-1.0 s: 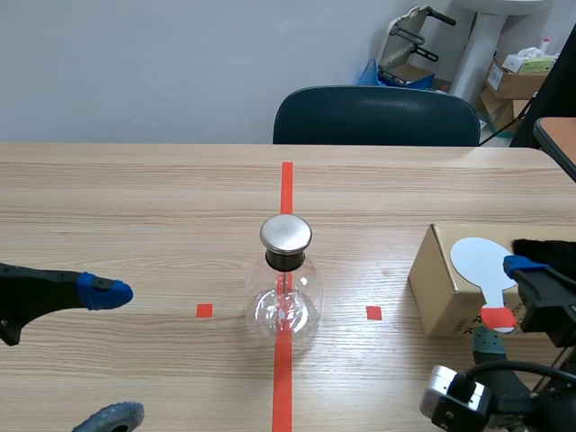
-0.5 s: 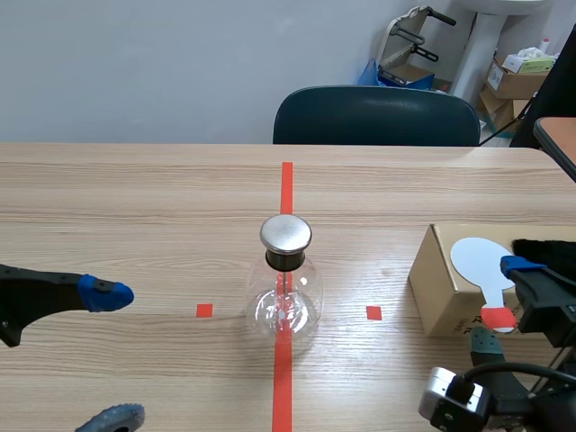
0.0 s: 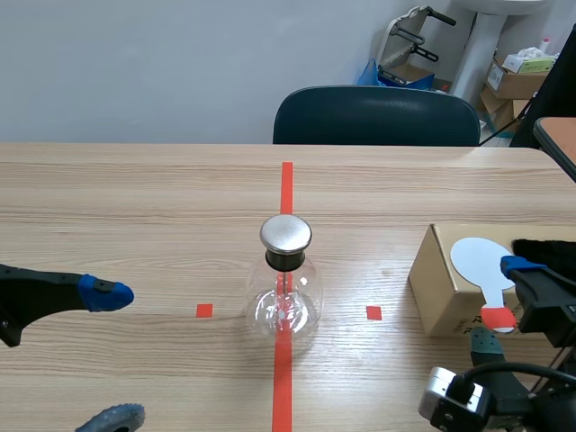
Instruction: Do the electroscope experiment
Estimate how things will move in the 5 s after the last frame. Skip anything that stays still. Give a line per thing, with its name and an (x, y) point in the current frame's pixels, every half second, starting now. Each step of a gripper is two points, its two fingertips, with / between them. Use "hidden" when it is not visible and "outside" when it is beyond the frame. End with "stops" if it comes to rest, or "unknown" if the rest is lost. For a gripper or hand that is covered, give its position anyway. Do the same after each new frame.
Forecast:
robot's left gripper: (126, 302)/(135, 394) (126, 301)/(135, 394) (126, 302)/(135, 395) (127, 305)/(137, 397) (127, 305)/(137, 397) (127, 305)/(137, 397) (127, 305)/(137, 397) (132, 290)/(150, 374) (61, 199)/(119, 233) outside/(49, 282) outside/(41, 275)
robot's right gripper: (479, 334)/(510, 271) (479, 334)/(510, 271) (479, 334)/(510, 271) (479, 334)/(511, 271) (479, 334)/(511, 271) (479, 334)/(511, 271) (479, 334)/(511, 271) (488, 345)/(524, 282) (526, 363)/outside (430, 181)/(527, 125) (344, 191)/(431, 125)

